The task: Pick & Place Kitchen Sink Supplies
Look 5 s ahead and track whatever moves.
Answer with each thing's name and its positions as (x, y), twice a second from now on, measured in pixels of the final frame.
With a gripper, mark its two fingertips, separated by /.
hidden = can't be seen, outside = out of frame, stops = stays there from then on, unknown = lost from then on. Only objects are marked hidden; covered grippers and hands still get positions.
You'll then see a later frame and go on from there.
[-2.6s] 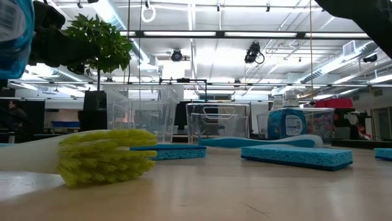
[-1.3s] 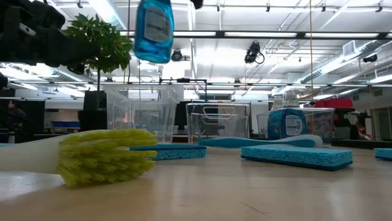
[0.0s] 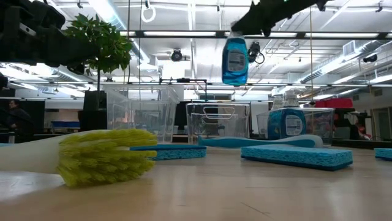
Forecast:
blue dish soap bottle: (235, 57) (255, 57) (269, 56) (287, 74) (291, 85) (294, 96) (297, 105) (299, 113) (301, 119) stops
robot's right gripper: (231, 31)/(233, 34) (250, 30)/(252, 33) (267, 34)/(269, 37) (281, 51)/(283, 53) (287, 64)/(290, 66) (290, 75)/(293, 76) (289, 82)/(292, 84) (290, 87)/(294, 89) (292, 95)/(296, 96) (291, 92)/(294, 93) (291, 96)/(294, 97)

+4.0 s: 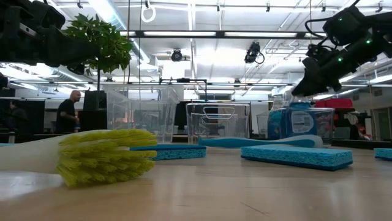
robot's right gripper: (292, 95)/(296, 96) (291, 92)/(294, 93) (291, 96)/(294, 97) (289, 96)/(295, 97) (288, 94)/(294, 96) (287, 92)/(294, 95) (285, 87)/(295, 93) (283, 64)/(293, 71) (291, 23)/(297, 32) (287, 11)/(290, 29) (276, 21)/(276, 39)

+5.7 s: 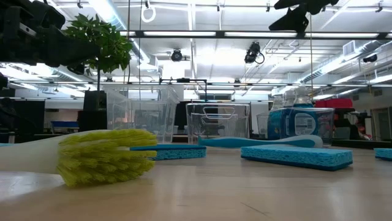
robot's right gripper: (274, 9)/(269, 29) outside/(268, 24) outside/(254, 20) (262, 5)/(251, 36) (272, 26)/(259, 60) (292, 82)/(283, 106) (295, 129)/(296, 142) (292, 131)/(294, 141) (296, 90)/(277, 105) (283, 92)/(245, 93) (295, 136)/(252, 132)

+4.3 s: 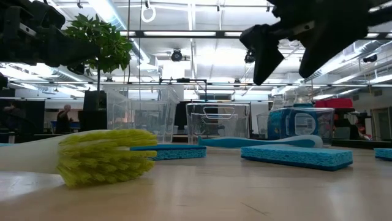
blue sponge: (296, 157) (296, 157) (296, 157) (296, 157) (296, 157) (296, 157) (296, 157) (300, 157) (304, 158) (307, 158) (305, 142)
robot's right gripper: (299, 79)/(257, 85) (293, 127)/(252, 124) (285, 134)/(249, 132) (273, 133)/(247, 132) (271, 125)/(244, 127) (254, 129)/(229, 132) (267, 141)/(242, 145) (279, 149)/(254, 154) (272, 149)/(258, 152) (266, 150)/(262, 151) (262, 138)/(262, 138)

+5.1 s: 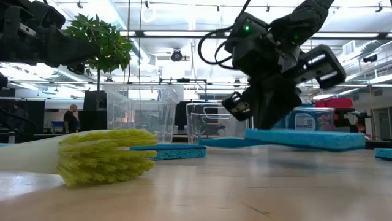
blue sponge: (305, 139) (265, 88) (228, 43) (211, 38) (217, 70) (215, 92) (212, 114) (211, 130) (212, 136) (213, 141) (213, 141)
robot's right gripper: (260, 131)/(259, 131) (237, 86)/(237, 86) (216, 40)/(216, 40) (216, 36)/(216, 36) (218, 64)/(218, 64) (212, 95)/(212, 95) (209, 112)/(209, 112) (207, 116)/(207, 116) (207, 116)/(207, 115) (207, 100)/(207, 99) (205, 59)/(206, 59)

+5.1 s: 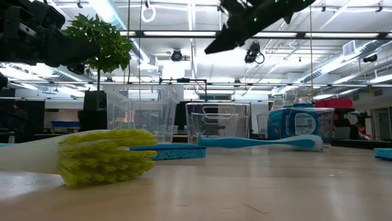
robot's right gripper: (204, 52)/(205, 53) (204, 19)/(198, 28) (199, 21)/(199, 29) (211, 24)/(209, 33) (205, 30)/(206, 42) (196, 69)/(202, 82) (191, 110)/(204, 124) (184, 116)/(197, 130) (184, 113)/(196, 128) (180, 111)/(193, 121) (173, 126)/(188, 133)

